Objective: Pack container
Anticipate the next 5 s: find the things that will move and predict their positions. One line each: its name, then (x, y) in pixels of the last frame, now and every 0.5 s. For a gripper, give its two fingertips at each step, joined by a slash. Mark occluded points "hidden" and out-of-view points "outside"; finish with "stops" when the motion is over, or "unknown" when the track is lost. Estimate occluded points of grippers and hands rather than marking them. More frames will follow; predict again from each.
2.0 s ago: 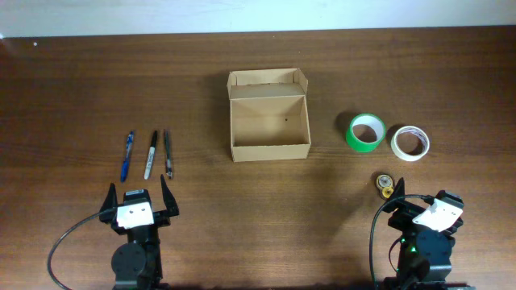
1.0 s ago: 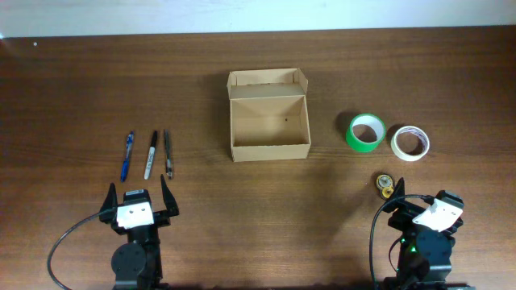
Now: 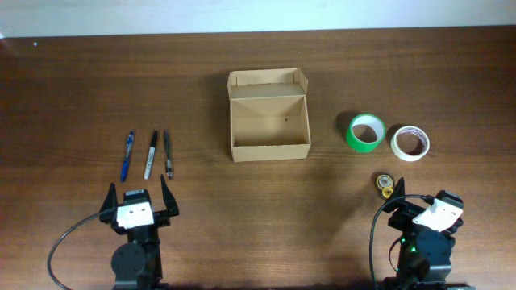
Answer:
green tape roll: (365, 132) (365, 132) (365, 132) (365, 132) (365, 132) (365, 132) (364, 133) (360, 135) (357, 62) (277, 89) (258, 109)
robot's left gripper: (116, 184)/(161, 177) (144, 185)/(185, 184) (144, 181)/(185, 180) (96, 132)/(142, 125) (100, 134)/(144, 127) stops
robot's right gripper: (403, 181)/(444, 197) (378, 178)/(416, 185) (356, 181)/(389, 179) (371, 122)/(416, 120) (371, 104)/(406, 114) (366, 126)/(397, 137) (365, 139)/(386, 147) (376, 143)/(377, 144) (375, 67)/(376, 67) (279, 85)/(279, 85) (272, 103)/(272, 103)

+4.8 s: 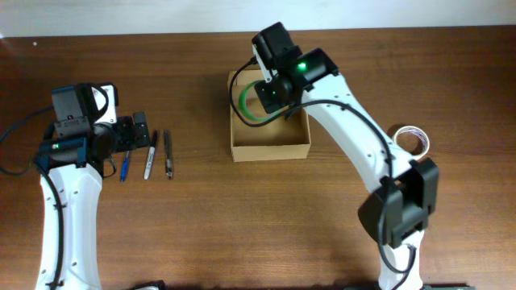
green tape roll: (259, 101) (256, 121) (254, 123) (252, 126) stops
white masking tape roll: (410, 143) (410, 143) (410, 143) (410, 143) (410, 143) (410, 143) (410, 143) (410, 143) (409, 143) (348, 117) (287, 91)
robot's right gripper: (275, 96)/(275, 96) (271, 115)/(271, 115) (267, 118)/(268, 118) (264, 126)/(274, 122) (293, 61)/(312, 53) (469, 89)/(498, 99) (418, 132)/(442, 145) (414, 145)/(432, 157) (419, 155)/(420, 155) (423, 105)/(424, 105) (311, 66)/(311, 66)

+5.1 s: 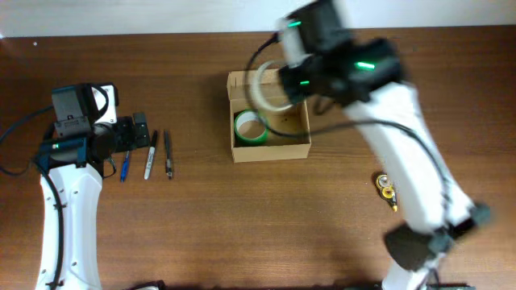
white masking tape roll: (275, 86) (267, 99) (259, 112) (252, 126) (257, 126) (254, 128) stops
robot's right gripper: (292, 77)/(292, 77) (267, 108)/(267, 108) (263, 114)/(264, 114) (266, 118)/(267, 118) (272, 120)/(272, 120) (267, 123)/(268, 122) (258, 128)/(270, 120) (266, 77)/(285, 66) (436, 99)/(470, 104) (390, 173)/(416, 181) (378, 180)/(403, 182)

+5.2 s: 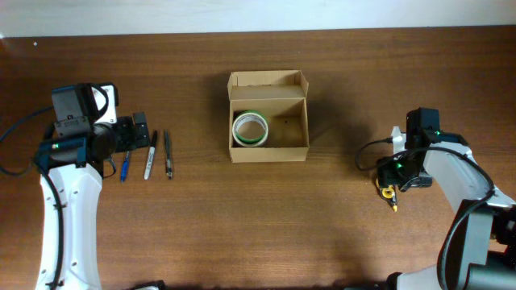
yellow correction tape dispenser: (386, 190) (386, 190) (386, 190) (385, 187) (384, 177) (383, 150) (372, 112) (282, 100) (277, 113) (277, 114) (296, 121)
robot's right gripper: (381, 182)/(406, 181) (377, 184)/(402, 179) (375, 191)/(399, 186) (377, 187)/(392, 185) (376, 180)/(389, 179) (375, 153)/(388, 152) (371, 105)/(384, 103) (273, 102)/(284, 94) (267, 115)/(277, 108) (273, 114)/(285, 113) (294, 123)/(306, 124)

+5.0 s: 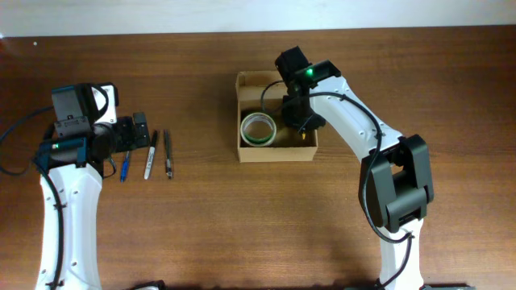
yellow correction tape dispenser: (298, 122) (293, 129) (293, 131) stops
blue pen: (127, 156) (127, 156) (127, 156) (127, 156) (127, 156) (127, 156) (127, 156) (127, 156) (124, 146) (118, 130) hidden
robot's left gripper: (100, 134)/(144, 127) (100, 134)/(144, 127) (100, 134)/(144, 127) (100, 133)/(143, 126) (97, 139)/(142, 136) (107, 156)/(137, 155) (112, 165)/(141, 164) (115, 160)/(142, 161) (128, 161)/(133, 161) (125, 140)/(125, 140) (196, 54)/(196, 54)
robot's right gripper: (294, 124)/(306, 125) (288, 126)/(305, 127) (294, 87)/(319, 85) (476, 49)/outside (455, 115)/(498, 143) (434, 126)/(473, 150) stops

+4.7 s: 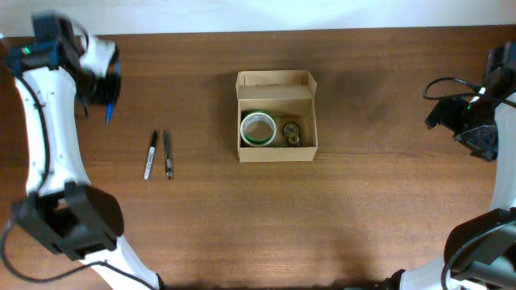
white masking tape roll: (258, 130) (258, 130) (258, 130) hidden (261, 137) (262, 138) stops
blue pen: (113, 93) hidden (278, 126) (277, 135) hidden hidden hidden hidden hidden hidden hidden
grey marker with black cap: (151, 155) hidden (151, 155) (151, 155) (151, 155) (151, 155) (151, 155) (151, 155) (149, 154) (146, 154) (151, 91)
robot's left gripper: (116, 93)/(117, 93) (242, 76)/(243, 77) (270, 119)/(270, 119) (278, 142)/(278, 142) (273, 126)/(279, 143) (133, 48)/(170, 62) (124, 136)/(152, 136) (138, 145)/(155, 147) (142, 151)/(159, 154) (149, 151)/(150, 151) (147, 105)/(148, 105)

